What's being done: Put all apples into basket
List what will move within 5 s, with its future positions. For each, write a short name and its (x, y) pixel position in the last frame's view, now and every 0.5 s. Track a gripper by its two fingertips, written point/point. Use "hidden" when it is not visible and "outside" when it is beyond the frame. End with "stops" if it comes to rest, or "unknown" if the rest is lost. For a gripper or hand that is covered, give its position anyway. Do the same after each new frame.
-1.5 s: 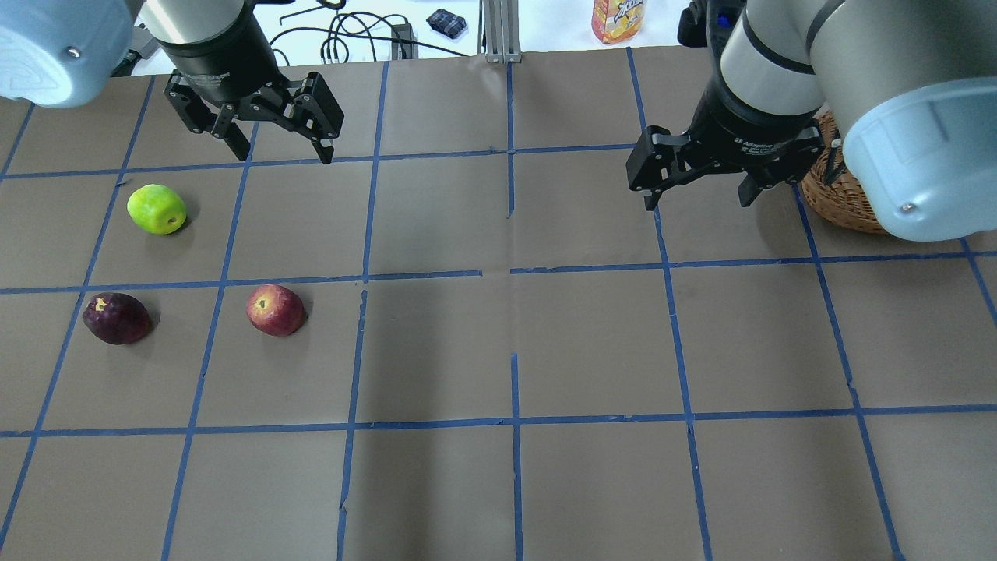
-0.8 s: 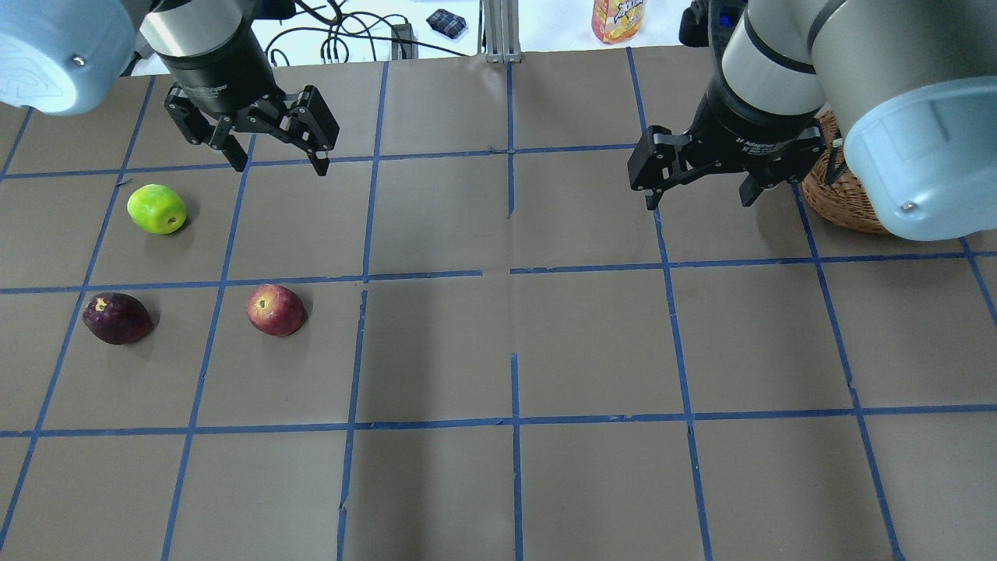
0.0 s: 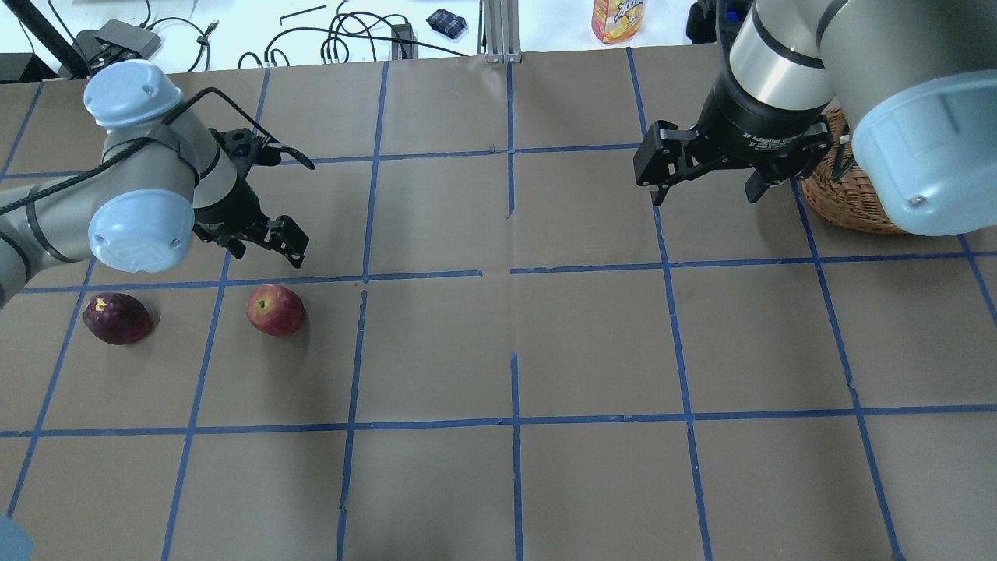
red apple: (276, 310) (274, 311) (272, 311) (294, 298) (381, 248) (496, 273) (534, 292) stops
robot's left gripper: (245, 253)/(299, 261) (248, 280)/(298, 285) (260, 302)/(307, 305) (263, 301)/(302, 302) (360, 241)/(403, 239) (487, 266)/(531, 262) (512, 288)/(563, 286) (471, 257)/(527, 254) (276, 216)/(332, 228) (123, 243)/(174, 259) (60, 274)/(109, 283)
robot's right gripper: (657, 198)/(744, 196) (657, 199)/(744, 196) (656, 201)/(743, 199) (655, 204)/(742, 201) (655, 204)/(741, 202) (658, 204)/(744, 202) (655, 205)/(741, 203) (645, 205)/(728, 202) (578, 235)/(646, 229) (527, 272)/(587, 269) (519, 282)/(575, 277)

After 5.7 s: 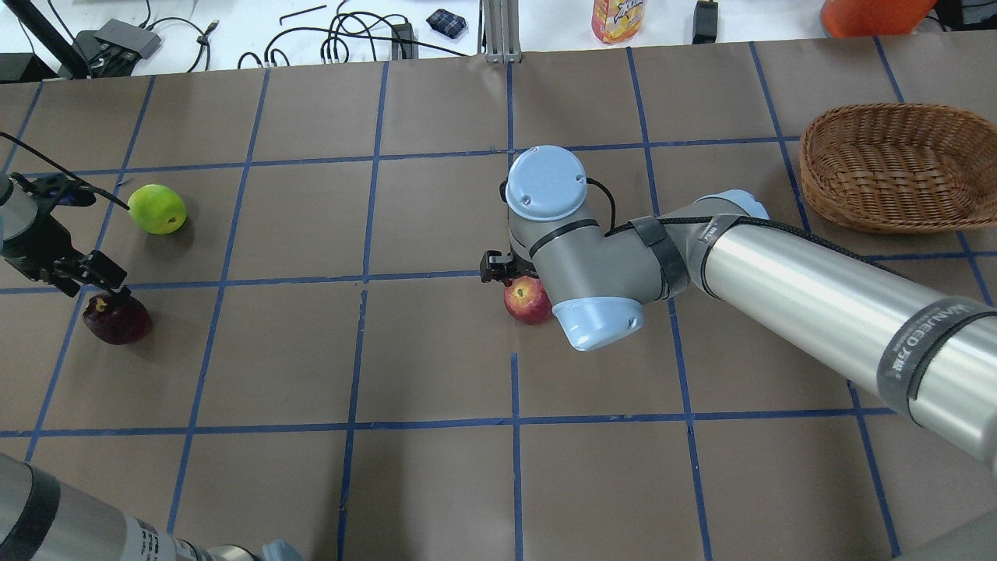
red apple: (528, 299) (526, 296) (523, 293) (522, 293) (594, 249) (708, 207) (852, 178) (940, 151) (939, 155) (928, 163) (897, 169)
dark purple apple: (117, 318) (118, 318) (119, 318) (126, 316) (202, 265) (329, 237) (518, 277) (564, 307) stops
robot's left gripper: (77, 292)/(124, 297) (89, 309)/(136, 311) (99, 323)/(146, 324) (103, 321)/(144, 325) (135, 268)/(171, 279) (305, 236)/(345, 246) (497, 282)/(544, 284) (546, 317)/(592, 319) (528, 293)/(587, 294) (420, 253)/(480, 253) (208, 195)/(266, 208)
robot's right gripper: (508, 282)/(565, 278) (500, 291)/(556, 286) (492, 297)/(547, 292) (495, 298)/(546, 293) (526, 265)/(572, 262) (681, 208)/(731, 207) (830, 181)/(878, 176) (921, 154)/(962, 146) (947, 151)/(987, 142) (944, 150)/(985, 140) (940, 142)/(988, 128)

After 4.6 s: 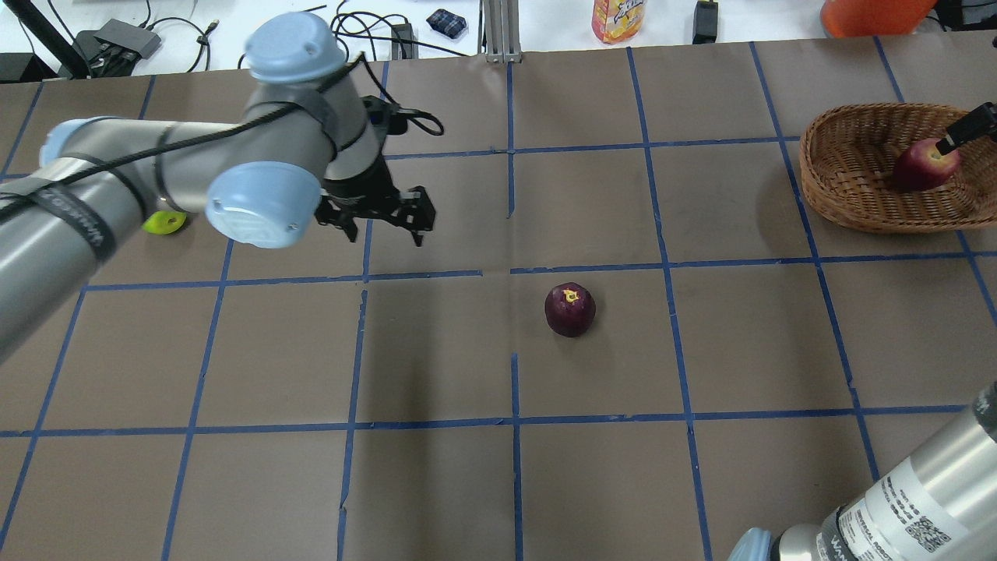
red apple: (925, 165) (893, 170) stops
dark purple apple: (569, 310) (569, 310) (569, 310) (569, 310) (569, 310) (569, 310) (569, 310) (574, 301) (618, 245) (764, 163) (849, 149)
green apple: (157, 209) (157, 209) (157, 209) (157, 209) (155, 210) (153, 210) (175, 210) (218, 213) (270, 227) (388, 242) (513, 264)
robot's left gripper: (358, 237)/(418, 240) (174, 178)/(227, 198) (139, 159)/(176, 188) (139, 172)/(171, 201) (143, 187)/(172, 215) (155, 201)/(179, 224) (160, 201)/(184, 216) (215, 212)/(244, 223) (264, 228)/(298, 235) (379, 239)/(420, 242) (506, 265)/(550, 267)
robot's right gripper: (945, 148)/(991, 136) (931, 135)/(978, 120) (780, 131)/(833, 123) (592, 198)/(653, 193) (547, 265)/(606, 259) (544, 291)/(601, 287) (542, 305)/(598, 301) (542, 314)/(594, 309) (590, 246)/(639, 242) (741, 160)/(786, 147) (830, 158)/(863, 135)

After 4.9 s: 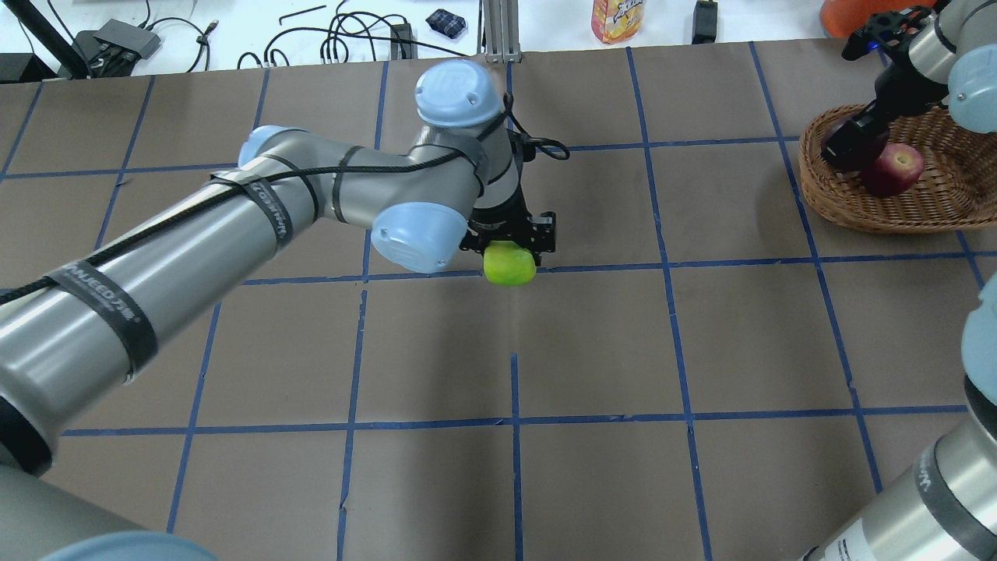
green apple: (509, 262) (532, 276) (553, 288) (553, 288) (553, 288) (553, 288) (553, 291) (557, 285) (609, 232) (781, 177) (891, 145)
robot's left gripper: (491, 260)/(535, 261) (529, 289)/(572, 293) (524, 269)/(576, 271) (437, 202)/(497, 202) (298, 177)/(365, 178) (264, 164)/(336, 167) (262, 162)/(335, 165) (251, 162)/(327, 164) (238, 175)/(315, 178) (219, 181)/(297, 185) (217, 179)/(296, 182)
robot's right gripper: (828, 157)/(861, 135) (843, 153)/(879, 124) (833, 152)/(868, 127) (723, 153)/(774, 138) (568, 199)/(632, 205) (528, 258)/(586, 267) (533, 282)/(589, 291) (538, 290)/(582, 297) (576, 232)/(620, 237) (766, 172)/(812, 166) (907, 129)/(952, 117)

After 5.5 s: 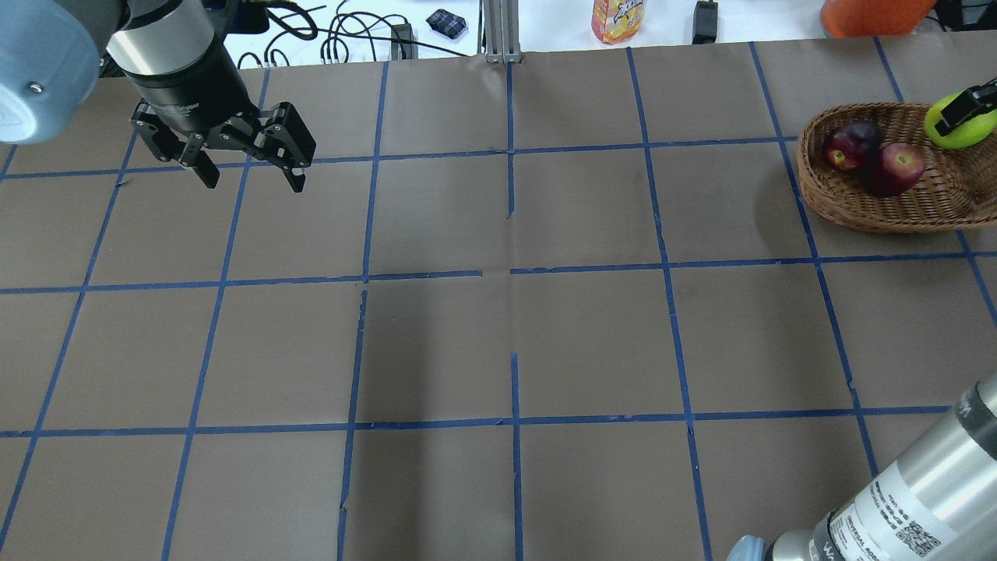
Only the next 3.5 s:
green apple: (960, 122) (952, 139) (946, 156) stops
robot's right gripper: (945, 128)/(984, 114) (935, 128)/(983, 112) (896, 100)/(947, 83) (769, 94)/(845, 81) (712, 115)/(800, 108) (693, 134)/(780, 125) (663, 125)/(747, 111) (659, 124)/(742, 110)

